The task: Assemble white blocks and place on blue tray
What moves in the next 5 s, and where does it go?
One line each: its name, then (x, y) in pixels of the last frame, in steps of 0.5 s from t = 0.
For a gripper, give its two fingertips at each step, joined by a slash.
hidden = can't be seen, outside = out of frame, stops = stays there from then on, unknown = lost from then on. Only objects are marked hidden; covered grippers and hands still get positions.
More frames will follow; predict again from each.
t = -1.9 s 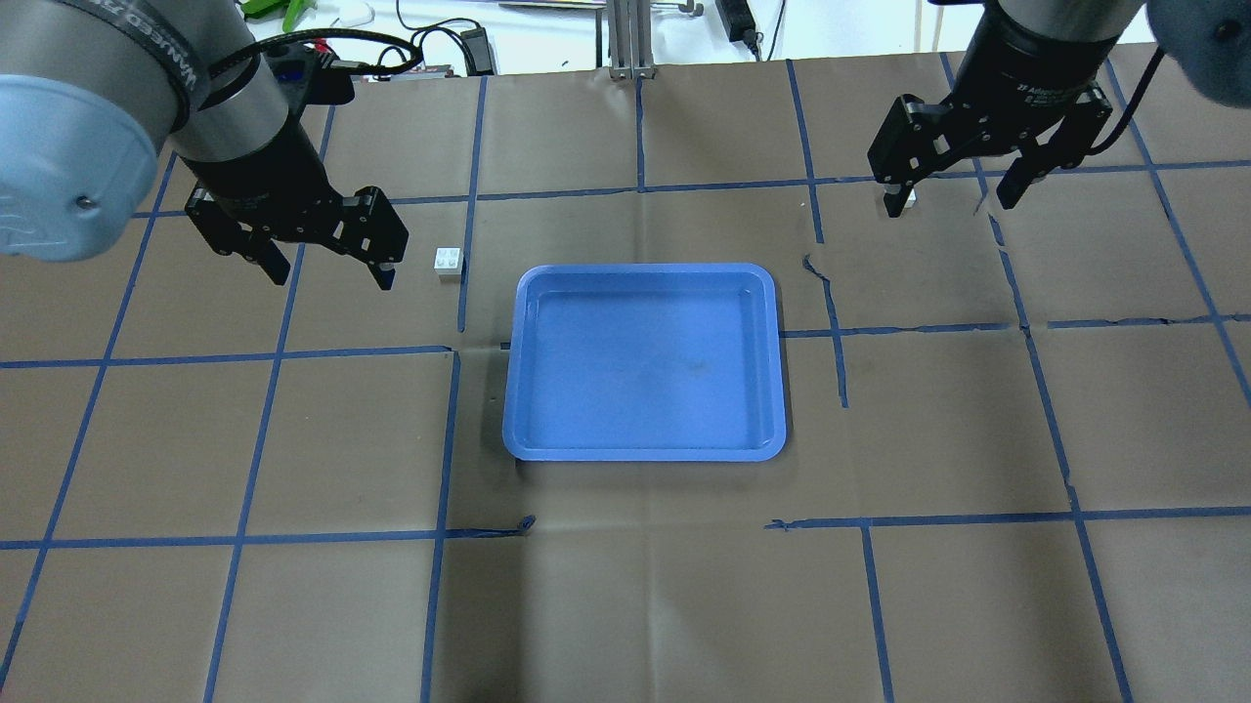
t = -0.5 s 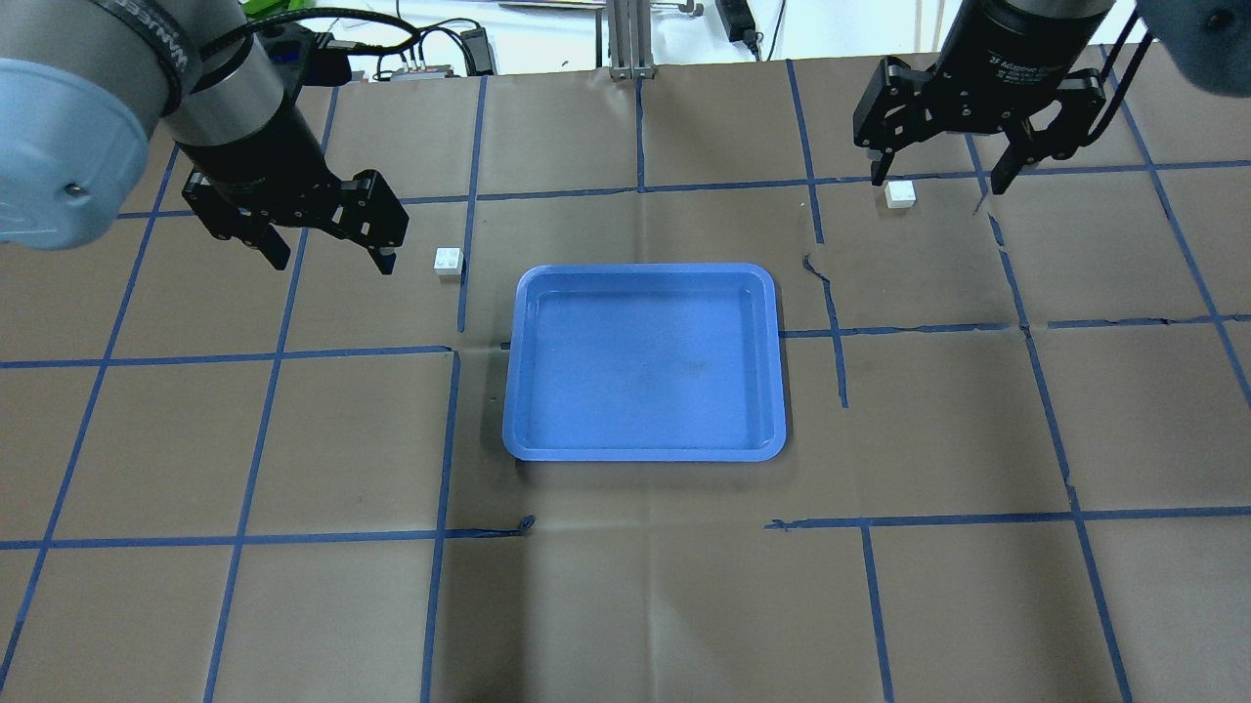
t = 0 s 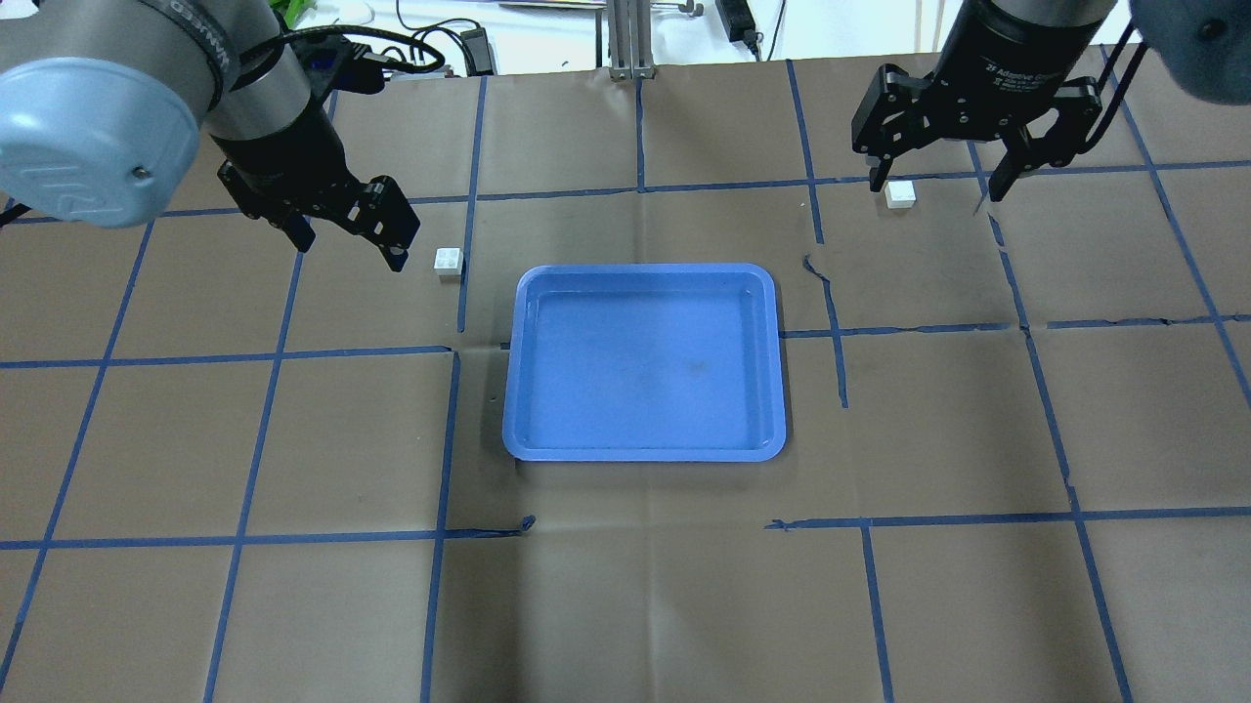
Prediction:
small white block: (448, 262) (448, 262) (448, 262) (448, 262) (448, 262) (448, 261) (449, 253) (467, 244) (531, 266) (593, 315) (614, 357)
robot's left gripper: (315, 245)/(399, 262) (352, 208)/(411, 249) (392, 186)/(418, 244) (406, 200)/(410, 259) (425, 224)/(419, 279) (440, 234)/(434, 286) (438, 241)/(435, 264) (445, 229)/(442, 251) (526, 247)/(525, 270) (583, 305)/(582, 328) (598, 344)/(598, 367)
robot's right gripper: (877, 184)/(986, 194) (878, 184)/(986, 193) (876, 185)/(985, 193) (883, 179)/(992, 188) (891, 169)/(988, 147) (908, 170)/(976, 115) (958, 172)/(987, 100) (994, 131)/(995, 61) (986, 111)/(973, 49) (967, 127)/(948, 69) (936, 155)/(920, 101)

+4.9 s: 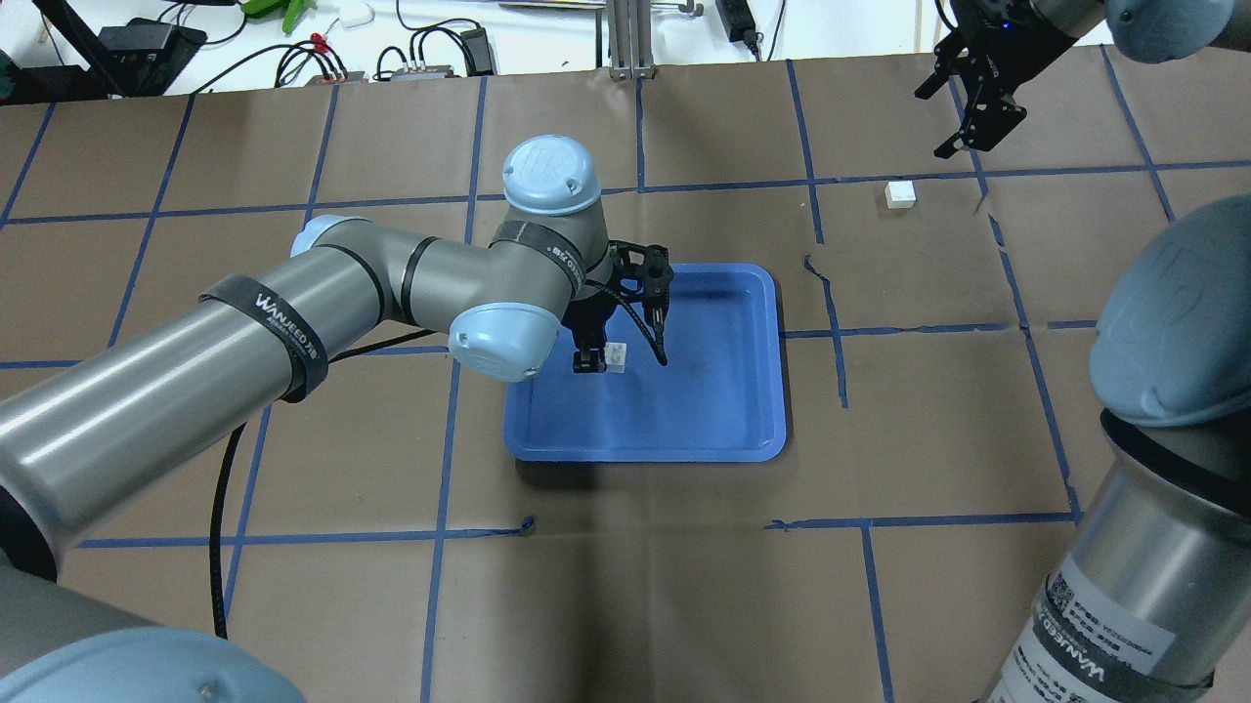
small white block: (899, 193) (899, 193) (899, 193) (900, 193) (901, 193) (915, 171) (875, 179) (811, 203) (746, 228) (699, 277) (658, 328)
robot's left gripper: (598, 341)/(598, 365) (600, 354)/(599, 377) (599, 329)/(599, 383) (589, 288)/(589, 354) (535, 258)/(537, 332) (453, 239)/(467, 318) (389, 224)/(449, 283) (363, 250)/(456, 267) (347, 263)/(447, 269) stops
robot's right gripper: (938, 152)/(920, 97) (922, 179)/(909, 128) (911, 208)/(899, 158) (911, 218)/(899, 172) (904, 207)/(899, 187) (917, 187)/(912, 167) (910, 150)/(906, 128) (834, 176)/(828, 154) (753, 240)/(748, 216) (674, 289)/(674, 264) (656, 344)/(657, 319)

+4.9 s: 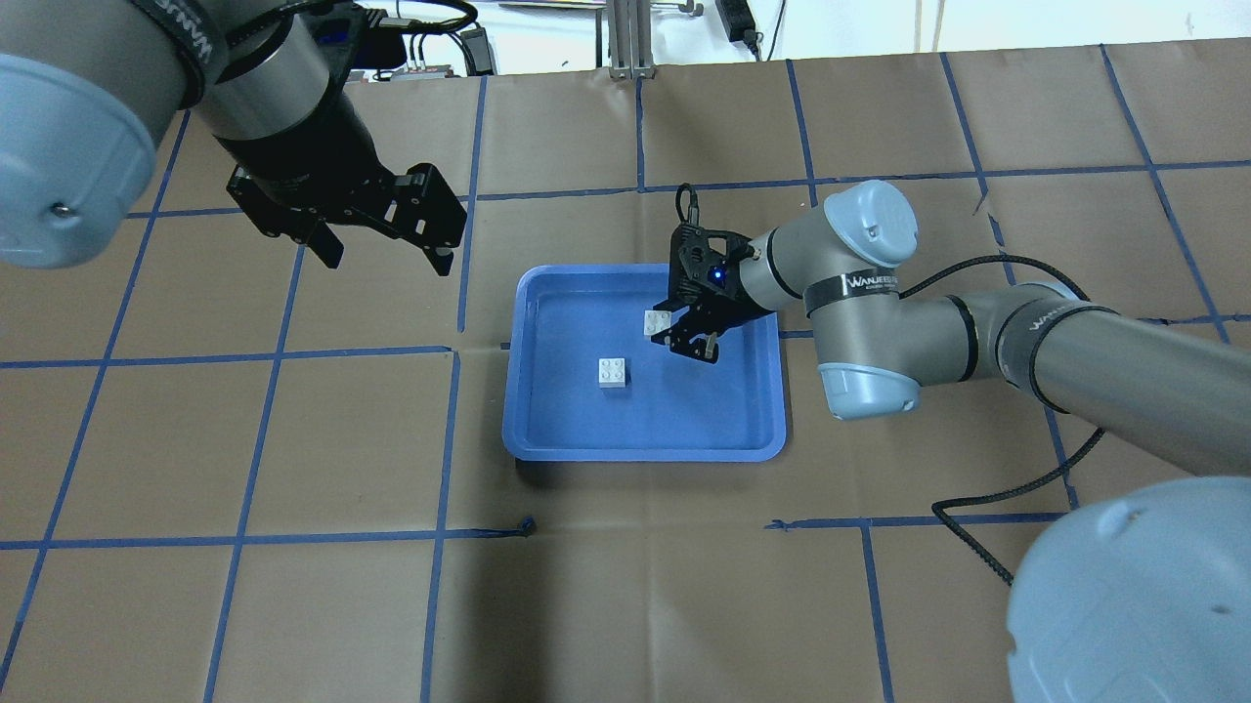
small white block: (659, 324) (650, 361) (645, 365) (639, 368) stops
robot's left gripper: (344, 260)/(444, 266) (344, 258)/(444, 264) (342, 256)/(442, 261) (340, 254)/(440, 259) (334, 246)/(435, 251) (320, 234)/(422, 238) stops
robot's right gripper: (656, 337)/(658, 312) (649, 376)/(650, 350) (645, 379)/(646, 353) (641, 377)/(644, 352) (632, 385)/(634, 359) (630, 388)/(632, 363) (629, 390)/(632, 361) (632, 400)/(639, 336) (626, 367)/(639, 304) (640, 343)/(656, 280) (682, 298)/(702, 238)

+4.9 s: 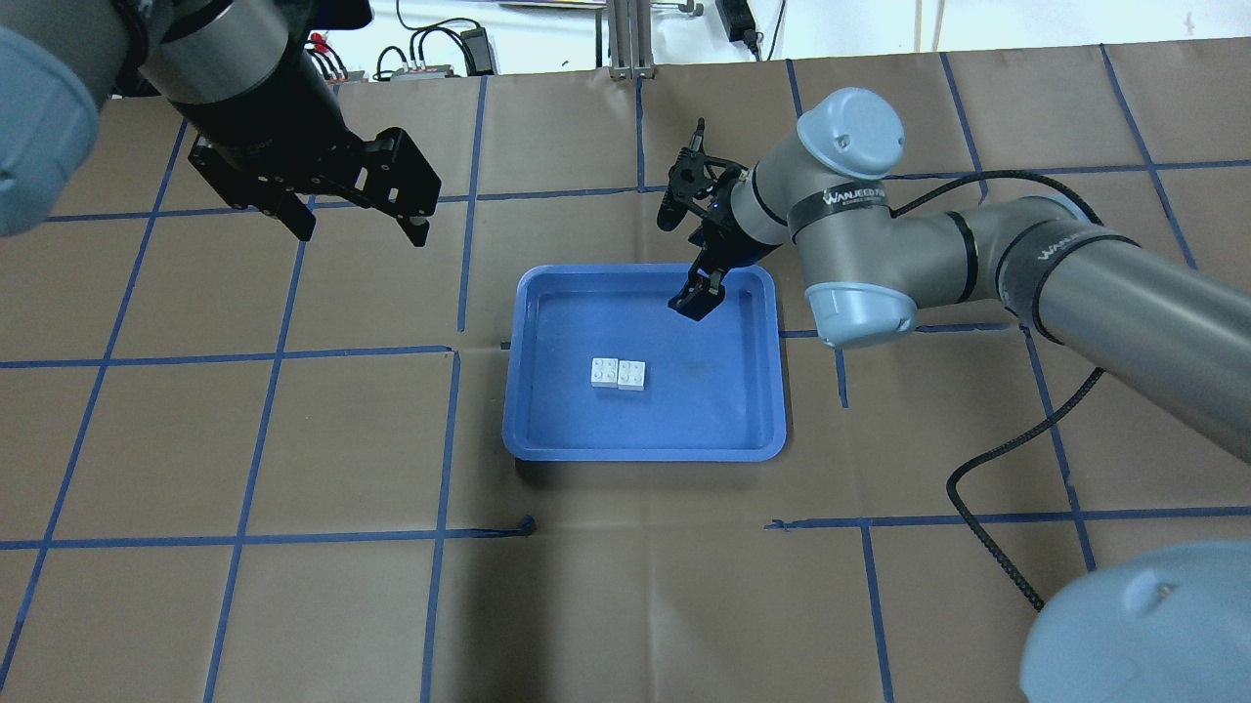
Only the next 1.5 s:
robot's right gripper: (675, 304)/(695, 244) (749, 252)/(783, 198) (820, 207)/(887, 168) (864, 195)/(957, 180)

